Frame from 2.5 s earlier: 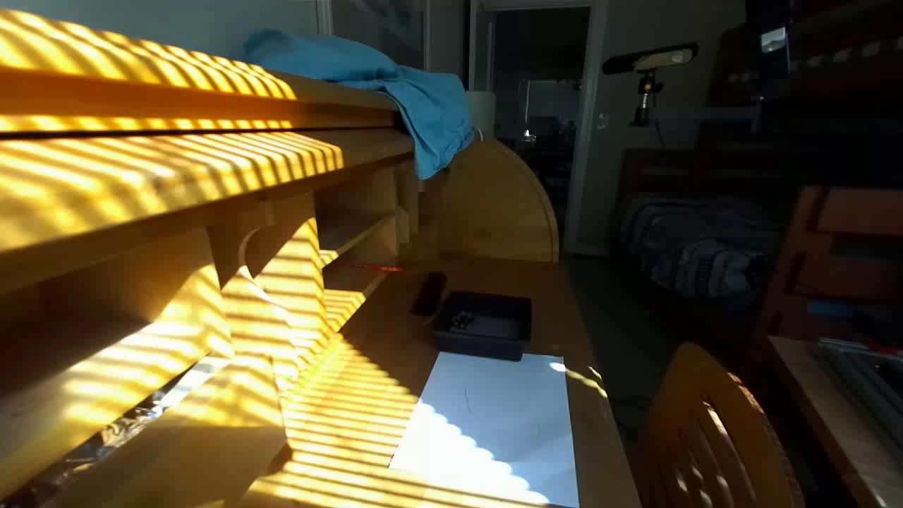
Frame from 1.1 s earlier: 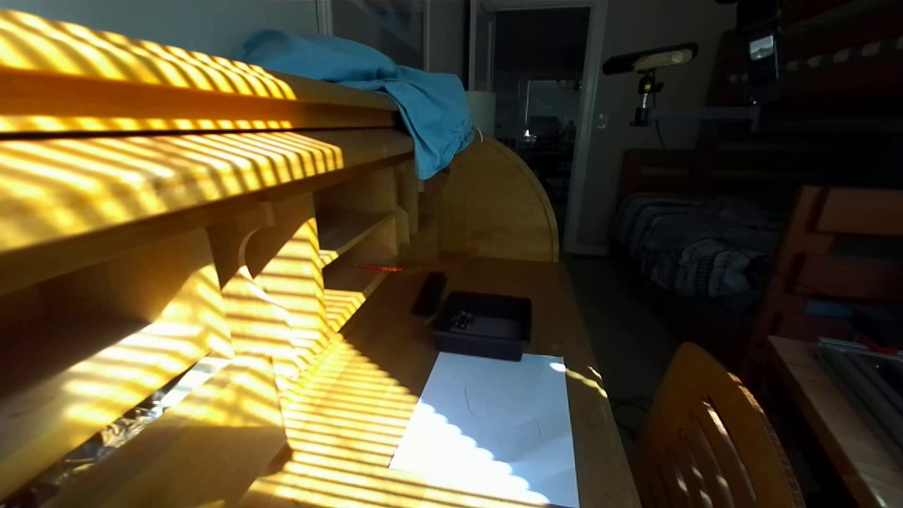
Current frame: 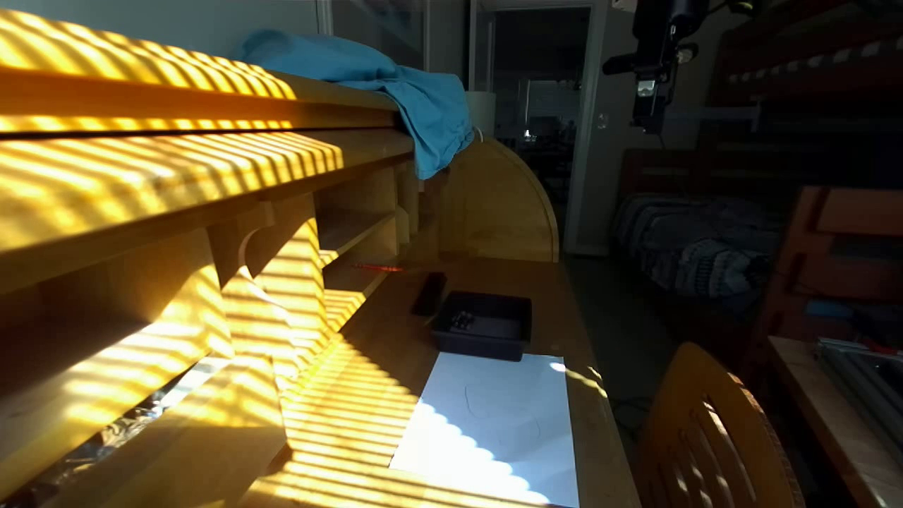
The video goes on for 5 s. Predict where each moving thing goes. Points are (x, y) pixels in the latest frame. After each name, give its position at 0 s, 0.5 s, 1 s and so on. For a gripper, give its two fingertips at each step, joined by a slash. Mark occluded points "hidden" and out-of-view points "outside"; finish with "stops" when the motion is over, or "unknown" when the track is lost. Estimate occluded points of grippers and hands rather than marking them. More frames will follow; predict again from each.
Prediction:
gripper: (651, 133)/(641, 120) (635, 135)/(624, 123) (576, 165)/(565, 160) (554, 184)/(546, 180) (552, 185)/(547, 182) (539, 195)/(546, 200) (518, 199)/(522, 208) (514, 200)/(515, 211) (493, 212)/(489, 220) (489, 216)/(485, 224) (485, 224)/(479, 233)

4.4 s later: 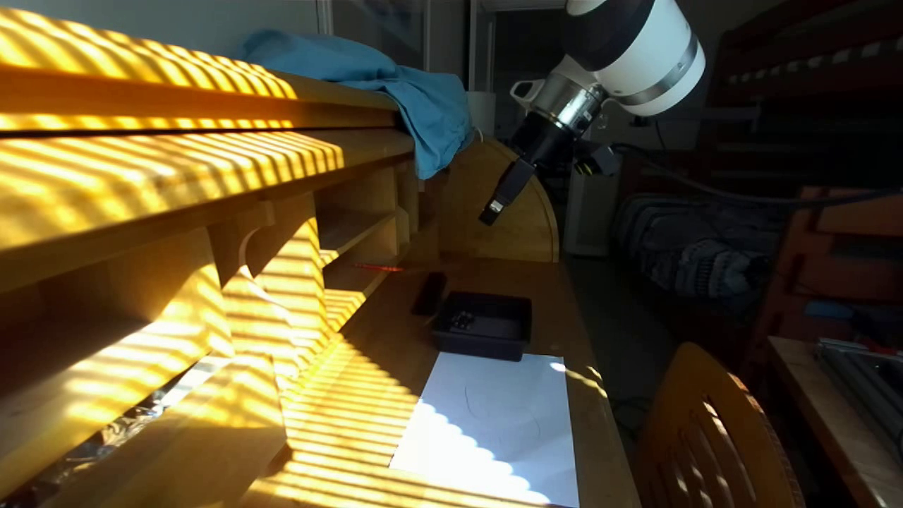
gripper: (488, 216)/(485, 224) (487, 222)/(482, 232) (472, 233)/(465, 243) (452, 244)/(441, 254) (439, 249)/(425, 259) (426, 252)/(411, 262) (415, 261)/(398, 272) (407, 272)/(396, 279) stops

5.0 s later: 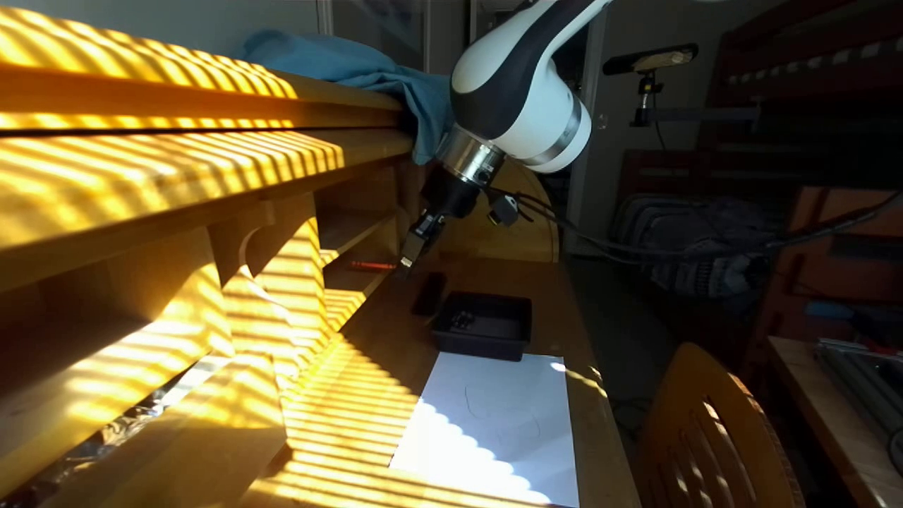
red crayon: (378, 265) (390, 268) (409, 282) (431, 301) (453, 325) (454, 330) (459, 350) (473, 369) (486, 387) (496, 416) (499, 427)
gripper: (403, 277)/(401, 278) (416, 278)/(415, 279) (439, 293)/(438, 294) (463, 308)/(462, 309) (485, 328)/(485, 330) (486, 334)/(486, 335) (489, 352)/(489, 354) (502, 370)/(503, 372) (517, 389)/(517, 391) (523, 395)/(525, 400) (516, 379)/(519, 399)

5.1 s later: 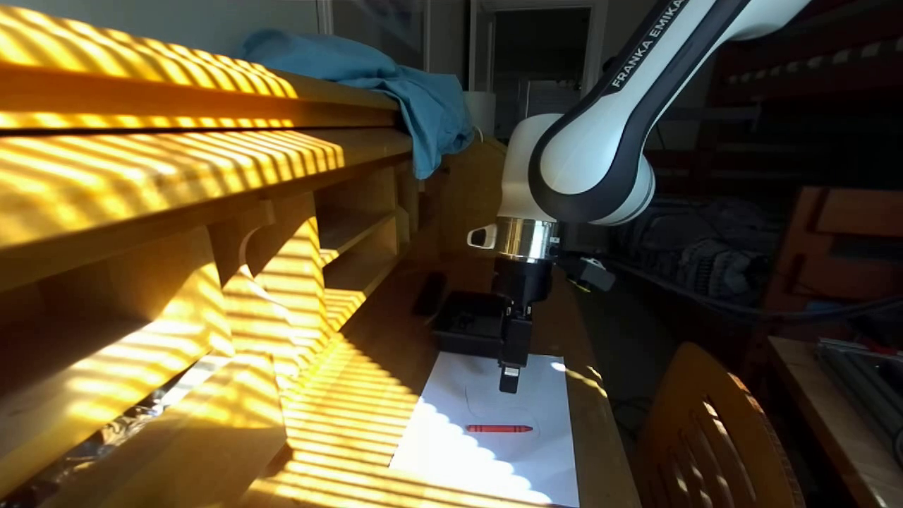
gripper: (507, 369)/(509, 391) (487, 360)/(487, 385) (484, 376)/(487, 406) (481, 397)/(484, 423) (480, 414)/(481, 421) (476, 411)/(478, 430) (475, 420)/(475, 429) (474, 420)/(475, 433) (475, 424)/(475, 432) (473, 425)/(473, 427) (459, 415)/(459, 415)

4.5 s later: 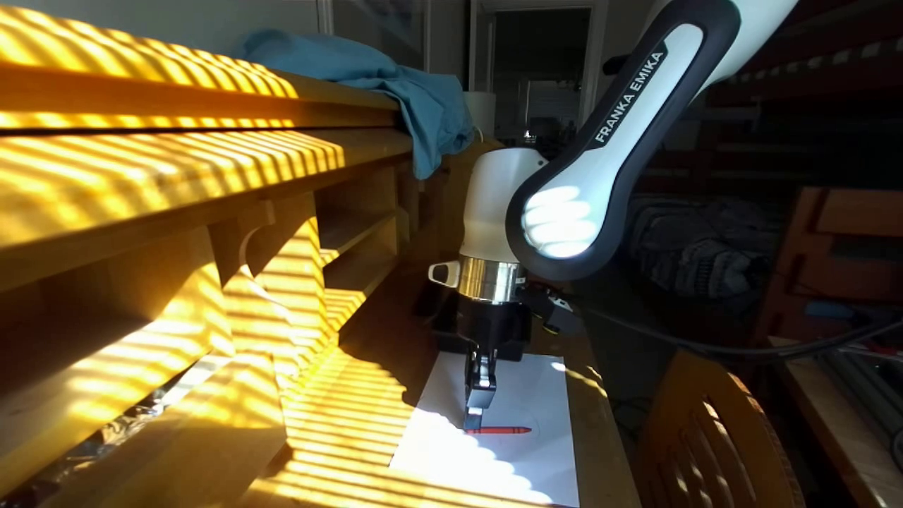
red crayon: (498, 429) (497, 428) (497, 428) (497, 428) (497, 428) (497, 429) (498, 433) (494, 428) (474, 406) (467, 394) (466, 389)
gripper: (473, 425)/(473, 427) (458, 415)/(458, 415) (457, 406)/(456, 422) (459, 407)/(459, 431) (465, 416)/(466, 439) (471, 425)/(472, 441) (471, 431)/(471, 434) (469, 426)/(469, 429) (446, 396)/(446, 399) (437, 380)/(436, 383) (443, 380)/(442, 382)

